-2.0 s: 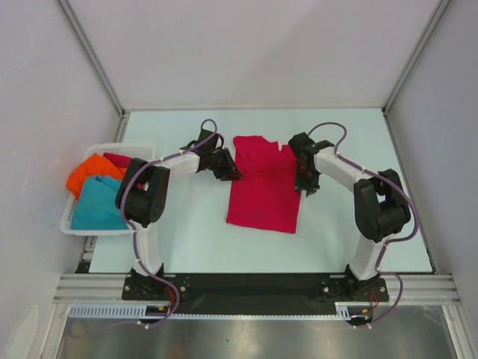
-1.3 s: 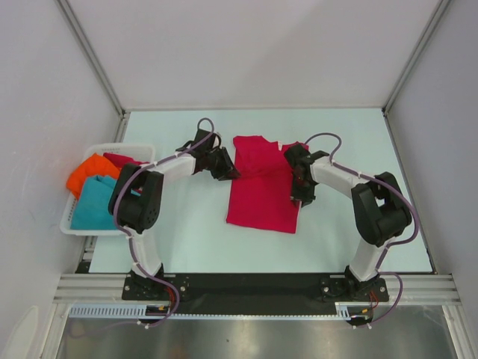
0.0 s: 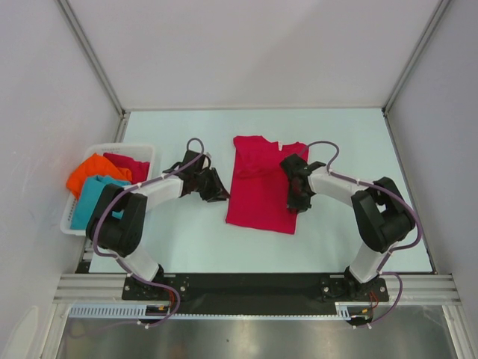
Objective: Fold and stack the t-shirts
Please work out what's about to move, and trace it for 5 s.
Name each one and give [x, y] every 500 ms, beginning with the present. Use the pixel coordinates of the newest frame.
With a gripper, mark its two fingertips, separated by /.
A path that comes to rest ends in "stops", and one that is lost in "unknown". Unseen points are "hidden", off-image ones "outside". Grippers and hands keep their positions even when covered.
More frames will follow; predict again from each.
robot's left gripper: [226, 198]/[229, 197] [230, 201]/[233, 200] [230, 206]/[233, 205] [229, 201]/[232, 200] [229, 200]/[232, 199] [229, 203]/[232, 201] [232, 201]/[232, 201] [231, 200]/[231, 200] [230, 195]/[230, 195] [225, 200]/[225, 200] [219, 211]/[219, 211]
robot's right gripper: [292, 211]/[296, 212] [293, 213]/[293, 213] [293, 214]/[293, 214] [294, 214]/[294, 214] [294, 214]/[294, 214] [294, 214]/[294, 214] [295, 214]/[295, 214] [295, 213]/[295, 213] [294, 214]/[294, 214] [291, 220]/[291, 220] [288, 231]/[288, 231]

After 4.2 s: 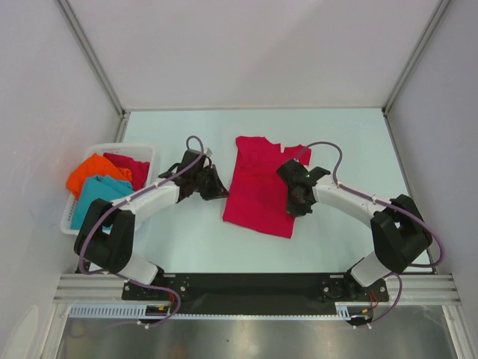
robot's left gripper: [229, 195]/[229, 195] [223, 203]/[223, 203] [218, 215]/[218, 215] [211, 220]/[220, 217] [212, 206]/[223, 202] [220, 200]/[231, 197] [222, 198]/[233, 195] [224, 200]/[233, 197] [229, 201]/[235, 199] [233, 198]/[233, 198] [235, 193]/[235, 193]
robot's right gripper: [294, 216]/[294, 216] [290, 223]/[290, 223] [288, 238]/[288, 238] [286, 242]/[293, 243] [283, 227]/[290, 227] [289, 211]/[295, 211] [296, 210]/[301, 211] [294, 211]/[299, 212] [294, 211]/[296, 212] [294, 211]/[294, 211] [293, 200]/[293, 200]

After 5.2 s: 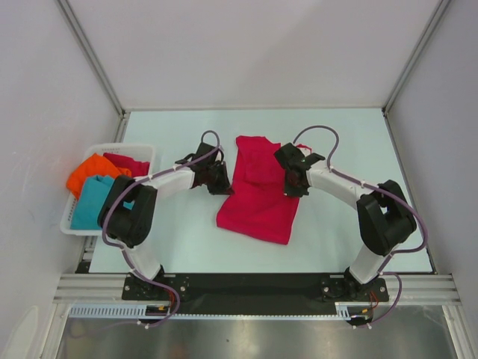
robot's left gripper: [233, 193]/[233, 193] [232, 189]/[232, 189] [232, 184]/[232, 184] [233, 190]/[233, 190] [233, 188]/[233, 188] [232, 181]/[232, 181] [234, 175]/[234, 175] [231, 182]/[239, 180] [212, 195]/[230, 191] [208, 204]/[225, 199] [209, 201]/[226, 196]
robot's right gripper: [293, 196]/[293, 196] [295, 191]/[295, 191] [295, 185]/[295, 185] [295, 192]/[295, 192] [295, 197]/[296, 197] [294, 192]/[296, 192] [294, 192]/[295, 192] [294, 193]/[295, 193] [281, 211]/[283, 211] [271, 234]/[272, 234] [268, 231]/[270, 231]

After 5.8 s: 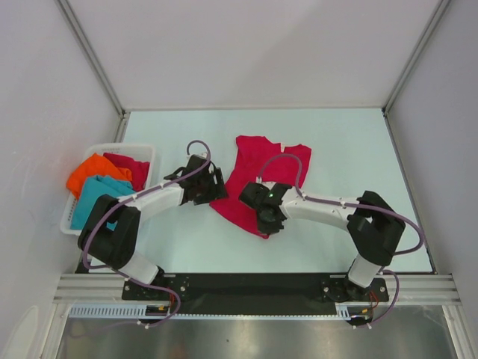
red t-shirt: [263, 185] [263, 185] [264, 187] [263, 202] [265, 209] [268, 202] [270, 197] [270, 195] [271, 192] stops
robot's left gripper: [211, 200]/[227, 196] [219, 199]/[223, 198] [220, 205]/[220, 205] [213, 224]/[213, 224] [215, 226]/[215, 226] [242, 169]/[242, 169] [245, 171]/[245, 171] [245, 160]/[245, 160] [247, 157]/[247, 157] [251, 153]/[251, 153] [240, 157]/[256, 153]
robot's right gripper: [266, 233]/[268, 233] [265, 234]/[265, 234] [270, 239]/[270, 239] [280, 260]/[280, 260] [278, 270]/[278, 270] [290, 216]/[290, 216] [300, 191]/[300, 191] [304, 185]/[304, 185] [305, 171]/[305, 171] [311, 168]/[311, 168] [312, 173]/[316, 174]

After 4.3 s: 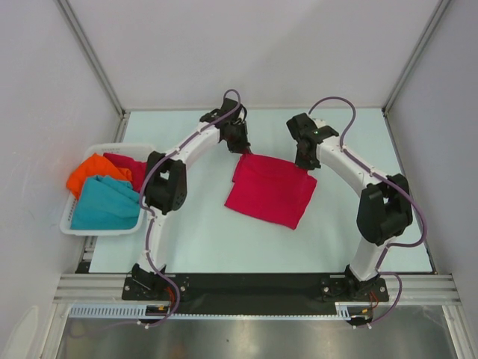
red t-shirt: [271, 190] [271, 191] [271, 190] [271, 190] [271, 189] [274, 184] [277, 178] [289, 172] [292, 171] stops
robot's left gripper: [249, 153]/[249, 153] [251, 155]/[252, 155] [232, 159]/[251, 154] [220, 163]/[241, 158] [216, 183]/[238, 179] [218, 194]/[240, 191] [218, 193]/[239, 189] [217, 194]/[239, 191] [217, 194]/[239, 190] [216, 193]/[238, 189] [214, 192]/[236, 188]
robot's right gripper: [308, 168]/[308, 168] [312, 171]/[312, 171] [313, 171]/[318, 172] [296, 177]/[301, 177] [288, 205]/[293, 205] [286, 211]/[289, 211] [302, 188]/[306, 189] [318, 170]/[322, 172] [309, 154]/[313, 155] [288, 153]/[291, 153] [289, 162]/[292, 163]

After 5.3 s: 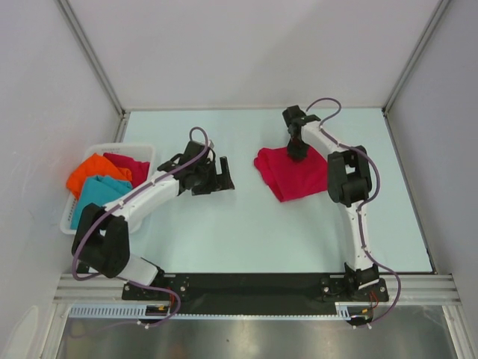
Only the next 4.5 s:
red t-shirt: [295, 172] [331, 175] [356, 180] [356, 180] [361, 181] [366, 182] [373, 183] [384, 192] [390, 199] [389, 200]
robot's left gripper: [211, 191]/[233, 187] [207, 187]/[229, 183] [205, 185]/[227, 181] [205, 188]/[227, 183] [204, 190]/[226, 185] [202, 189]/[224, 185] [202, 185]/[224, 181] stops
robot's right gripper: [297, 160]/[299, 161] [335, 162]/[337, 163] [383, 176]/[384, 177] [374, 161]/[376, 162] [342, 163]/[343, 164] [355, 160]/[357, 161] [374, 163]/[375, 165] [395, 178]/[396, 179] [393, 177]/[394, 178] [354, 162]/[356, 163]

